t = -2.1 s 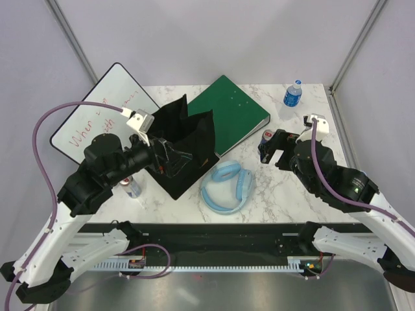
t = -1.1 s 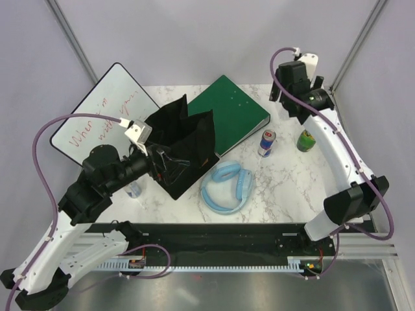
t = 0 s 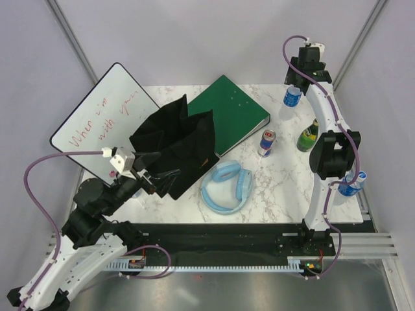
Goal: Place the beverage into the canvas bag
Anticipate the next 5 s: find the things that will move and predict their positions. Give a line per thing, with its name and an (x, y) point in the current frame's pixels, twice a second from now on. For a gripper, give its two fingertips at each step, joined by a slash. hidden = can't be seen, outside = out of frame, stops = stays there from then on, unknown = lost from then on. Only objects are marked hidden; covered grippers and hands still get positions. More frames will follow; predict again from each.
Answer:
clear water bottle with blue label: (291, 100) (291, 100) (291, 100) (291, 100) (294, 101) (274, 94) (246, 86) (214, 92) (182, 100) (175, 117) (178, 138)
robot's left gripper: (160, 153)/(179, 169) (154, 151)/(174, 166) (153, 151)/(173, 166) (153, 151)/(173, 166) (154, 152)/(174, 167) (154, 152)/(174, 167) (154, 152)/(174, 167) (152, 149)/(172, 163) (137, 145)/(158, 159) (140, 149)/(162, 161) (147, 154)/(168, 164)
robot's right gripper: (293, 82)/(310, 85) (293, 83)/(306, 85) (291, 86)/(301, 87) (293, 85)/(300, 86) (295, 86)/(303, 87) (278, 66)/(287, 66) (250, 61)/(259, 60) (214, 56)/(222, 54) (177, 70)/(185, 66) (166, 91)/(174, 87) (176, 129)/(182, 124)

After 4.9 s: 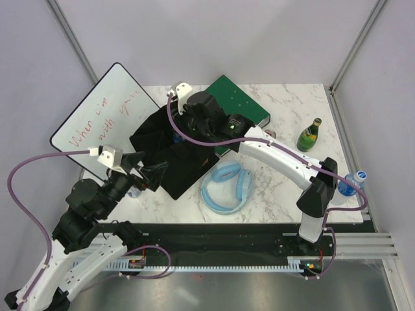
robot's left gripper: (145, 152)/(167, 162) (145, 155)/(166, 165) (145, 155)/(166, 165) (145, 156)/(166, 166) (144, 155)/(165, 165) (141, 154)/(163, 163) (140, 154)/(162, 163) stops
robot's right gripper: (175, 127)/(181, 122) (173, 128)/(179, 123) (173, 135)/(179, 130) (175, 139)/(181, 134) (171, 137)/(177, 132) (162, 143)/(168, 138) (165, 142)/(171, 138) (163, 139)/(169, 135) (163, 138)/(169, 134) (165, 140)/(175, 134) (162, 135)/(177, 125)

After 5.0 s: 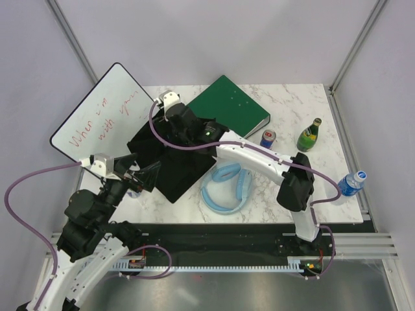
blue and silver drink can: (267, 143) hidden hidden (267, 143) (267, 143) (267, 143) (262, 137) (232, 102) (194, 108) (168, 123) (169, 127)
robot's right gripper: (162, 135)/(177, 125) (161, 118)/(179, 108) (221, 107)/(241, 103) (251, 125)/(271, 123) (258, 133)/(278, 131) (261, 139)/(278, 137) (262, 140)/(274, 138) (228, 91)/(243, 86) (193, 105)/(207, 97) (167, 122)/(180, 113) (167, 125)/(179, 117)

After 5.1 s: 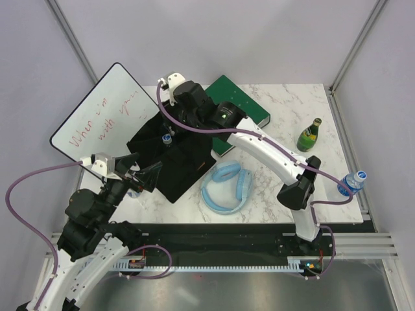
robot's left gripper: (138, 153)/(160, 161) (138, 153)/(160, 161) (138, 153)/(160, 161) (134, 152)/(157, 153) (146, 151)/(163, 151) (151, 155)/(151, 155) stops
robot's right gripper: (166, 125)/(179, 117) (160, 128)/(172, 119) (161, 133)/(173, 124) (168, 134)/(180, 125) (172, 136)/(184, 127) (163, 138)/(174, 128) (152, 146)/(163, 136) (158, 149)/(169, 139) (158, 158)/(168, 149) stops

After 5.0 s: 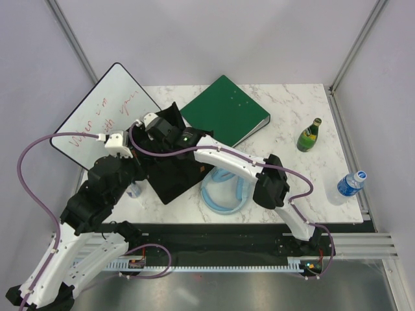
robot's right gripper: (157, 158)/(166, 149) (160, 164)/(170, 155) (160, 163)/(169, 154) (152, 136)/(167, 125) (200, 102)/(217, 96) (299, 106)/(316, 109) (315, 118)/(330, 122) (311, 124)/(323, 127) stops

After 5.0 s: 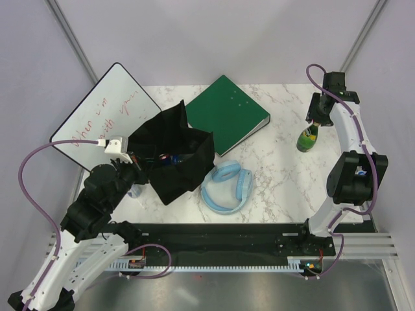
green glass bottle: (309, 136) (309, 136) (302, 137) (277, 132) (243, 123) (219, 112) (207, 113) (199, 111) (187, 129) (179, 135) (180, 137)
robot's right gripper: (310, 123)/(322, 125) (312, 125)/(319, 126) (303, 128)/(310, 128) (284, 118)/(292, 118) (243, 101)/(251, 99) (217, 97)/(224, 94) (202, 94)/(209, 90) (194, 85)/(201, 81) (176, 109)/(183, 104) (166, 120)/(173, 115) (172, 122)/(177, 116)

